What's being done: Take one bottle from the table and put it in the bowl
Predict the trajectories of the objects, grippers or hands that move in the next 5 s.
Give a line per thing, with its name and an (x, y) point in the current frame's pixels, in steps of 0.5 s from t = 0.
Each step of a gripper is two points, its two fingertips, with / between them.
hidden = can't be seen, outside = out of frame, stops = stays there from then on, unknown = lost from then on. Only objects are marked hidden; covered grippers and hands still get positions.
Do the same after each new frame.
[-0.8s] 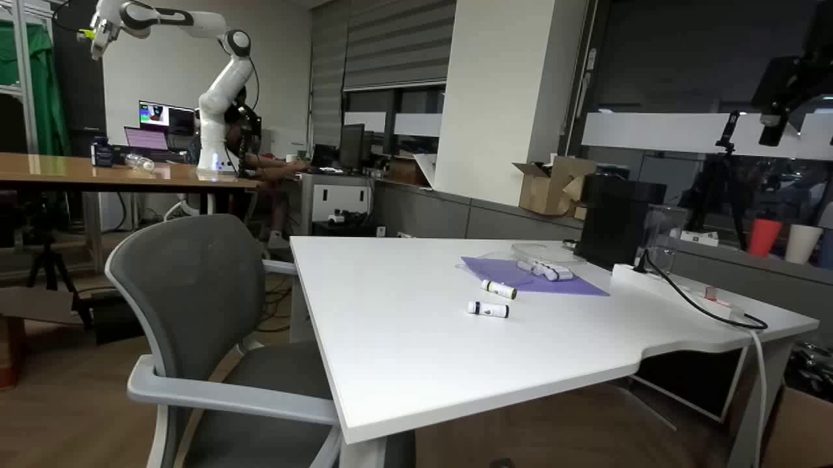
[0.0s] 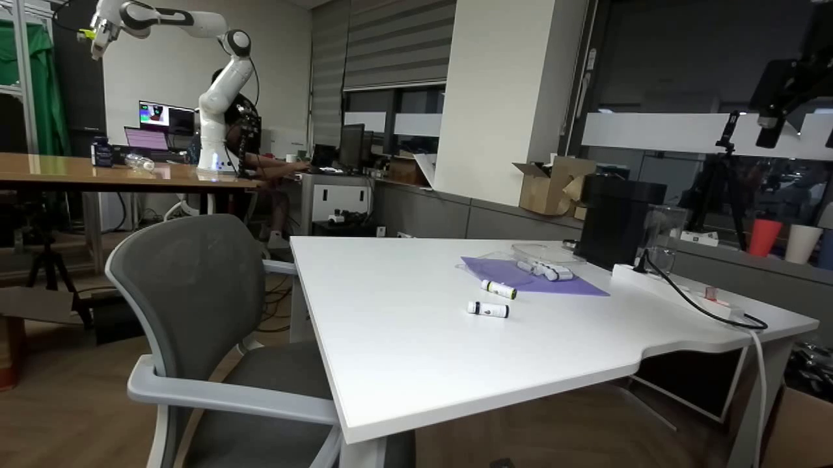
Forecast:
gripper: outside/(769, 145) (756, 179)/(708, 180) (689, 208)/(650, 209) (653, 214)/(618, 215) (652, 214)/(618, 215) (647, 214)/(614, 214) (611, 223)/(583, 222) (566, 238)/(544, 234) (532, 247)/(514, 242) (512, 265)/(497, 265) (508, 269)/(494, 275)

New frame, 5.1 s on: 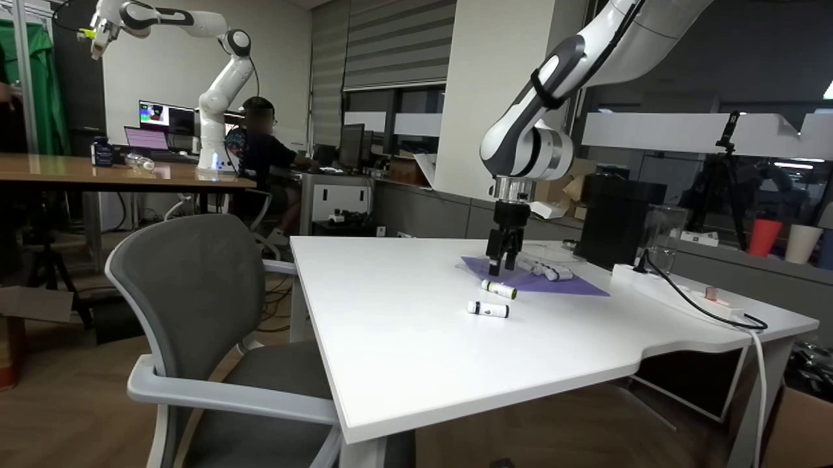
small white bottle with yellow-green cap: (498, 289) (498, 289) (498, 289) (498, 289) (498, 289) (498, 289) (497, 289) (496, 278) (508, 242) (537, 212) (549, 230)
gripper: (509, 268)/(495, 274) (518, 269)/(504, 277) (516, 273)/(502, 282) (514, 273)/(500, 280) (512, 278)/(499, 286) (508, 284)/(496, 293) (499, 287)/(493, 291) (500, 284)/(496, 286) (503, 234)/(498, 234) (545, 208)/(539, 208) (553, 229)/(547, 229)

